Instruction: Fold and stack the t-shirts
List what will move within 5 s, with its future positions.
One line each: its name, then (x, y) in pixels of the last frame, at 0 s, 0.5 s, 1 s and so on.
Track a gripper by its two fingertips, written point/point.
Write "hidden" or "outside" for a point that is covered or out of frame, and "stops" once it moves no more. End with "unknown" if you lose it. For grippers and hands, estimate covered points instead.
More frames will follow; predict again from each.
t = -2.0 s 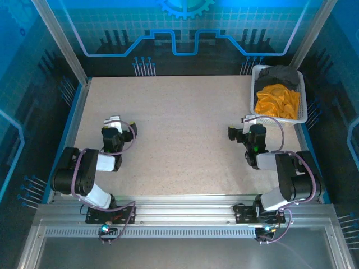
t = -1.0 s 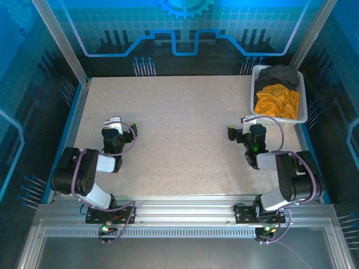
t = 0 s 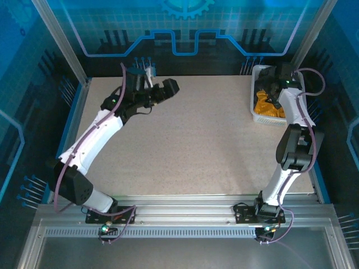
orange t-shirt: (277, 102) (277, 102) (271, 93) (241, 76) (181, 115) (178, 117) (175, 119) (174, 114) (173, 105) (181, 89) (184, 78)
robot's left gripper: (160, 91)/(176, 84) (173, 101)/(185, 96) (175, 103)/(185, 98) (163, 106)/(176, 101) (133, 115)/(148, 107) (133, 145)/(144, 134) (149, 123)/(158, 114) (152, 110)/(153, 110) (128, 68)/(129, 68) (116, 46)/(116, 46) (118, 50)/(118, 49)
robot's right gripper: (269, 86)/(278, 100) (270, 102)/(270, 103) (278, 77)/(278, 77) (250, 19)/(250, 19) (159, 89)/(173, 93) (198, 122)/(210, 127) (200, 131)/(207, 134) (212, 130)/(212, 130) (230, 85)/(230, 85) (257, 54)/(257, 54) (280, 17)/(280, 17)

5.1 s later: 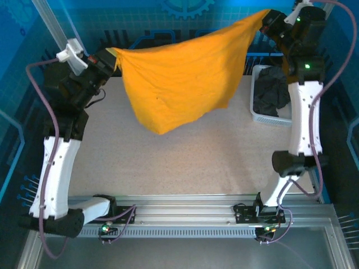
orange t-shirt: (184, 76) (168, 68) (179, 105) (174, 117) (174, 117) (174, 117) (174, 117) (176, 116) (187, 112) (206, 106) (202, 111)
robot's left gripper: (111, 47)/(111, 46) (101, 26)/(101, 26) (131, 137)/(136, 131) (130, 150)/(138, 143) (142, 110)/(150, 108) (127, 125)/(136, 126) (106, 146)/(117, 142) (121, 148)/(121, 148) (181, 117)/(181, 117) (235, 52)/(235, 52) (141, 63)/(141, 63)
robot's right gripper: (272, 11)/(272, 11) (248, 15)/(248, 15) (240, 107)/(246, 112) (238, 133)/(245, 137) (223, 129)/(229, 132) (219, 132)/(226, 135) (210, 138)/(216, 140) (210, 138)/(217, 141) (223, 145)/(228, 148) (235, 138)/(239, 142) (231, 143)/(236, 147)

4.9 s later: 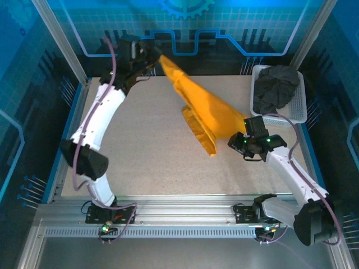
orange t-shirt: (209, 109) (173, 118) (173, 118) (173, 118) (173, 118) (179, 114) (164, 90) (162, 127) (164, 128) stops
robot's left gripper: (156, 50)/(156, 50) (126, 84)/(126, 83) (126, 82)/(126, 82) (127, 82)/(127, 82) (127, 82)/(127, 82) (129, 81)/(129, 81) (91, 61)/(91, 61) (108, 106)/(108, 106) (109, 109)/(109, 109) stops
robot's right gripper: (233, 140)/(239, 144) (208, 155)/(215, 158) (201, 138)/(204, 145) (197, 133)/(197, 141) (194, 133)/(194, 138) (213, 116)/(213, 116) (205, 62)/(205, 62) (197, 151)/(207, 152) (195, 162)/(205, 164) (191, 161)/(200, 161) (195, 164)/(206, 163)

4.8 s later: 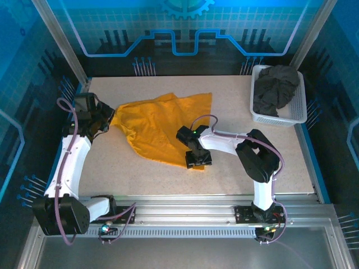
orange t-shirt: (165, 129) (166, 129) (168, 123) (186, 116) (182, 112) (180, 97) (178, 78) (169, 63) (166, 67) (168, 84) (169, 102)
robot's left gripper: (109, 110)/(109, 110) (110, 110)/(110, 110) (119, 113)/(119, 113) (135, 119)/(135, 118) (136, 108)/(136, 108) (98, 62)/(99, 62) (68, 27)/(68, 27) (87, 26)/(87, 26) (77, 68)/(77, 68) (115, 140)/(120, 132) (120, 144)/(123, 139)
robot's right gripper: (193, 164)/(204, 163) (200, 167)/(209, 165) (215, 150)/(215, 150) (249, 113)/(249, 113) (241, 103)/(241, 103) (263, 58)/(263, 58) (266, 40)/(266, 40) (238, 34)/(238, 34) (261, 62)/(261, 62) (237, 135)/(245, 140) (231, 131)/(236, 133)

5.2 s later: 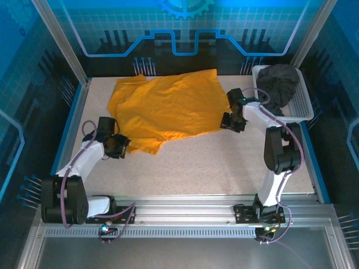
orange t-shirt: (170, 109) (171, 109) (171, 109) (173, 111) (176, 115) (181, 121) stops
robot's left gripper: (124, 149)/(127, 143) (129, 151)/(131, 145) (121, 151)/(123, 145) (122, 150)/(122, 150) (106, 150)/(106, 150) (118, 149)/(120, 145) (126, 147)/(129, 141) (125, 146)/(128, 141) (127, 149)/(131, 144) (128, 150)/(130, 147) (128, 144)/(128, 144)
robot's right gripper: (227, 126)/(233, 128) (226, 122)/(233, 124) (228, 123)/(234, 125) (228, 125)/(235, 126) (234, 143)/(239, 144) (236, 149)/(244, 150) (231, 143)/(240, 145) stops

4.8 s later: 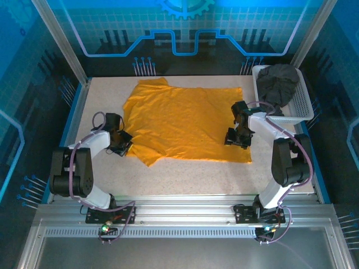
robot's left gripper: (129, 145)/(129, 145) (126, 146)/(126, 146) (127, 168)/(128, 168) (122, 174)/(127, 167) (122, 175)/(128, 170) (127, 173)/(127, 173) (129, 175)/(129, 175) (129, 176)/(129, 175) (129, 176)/(129, 176) (130, 119)/(130, 119) (132, 101)/(132, 101)
robot's right gripper: (231, 143)/(239, 146) (234, 143)/(242, 146) (234, 145)/(242, 148) (234, 146)/(242, 149) (235, 147)/(243, 150) (239, 147)/(248, 151) (251, 157)/(258, 163) (249, 160)/(254, 165) (254, 162)/(255, 162) (253, 141)/(253, 142) (254, 132)/(254, 132)

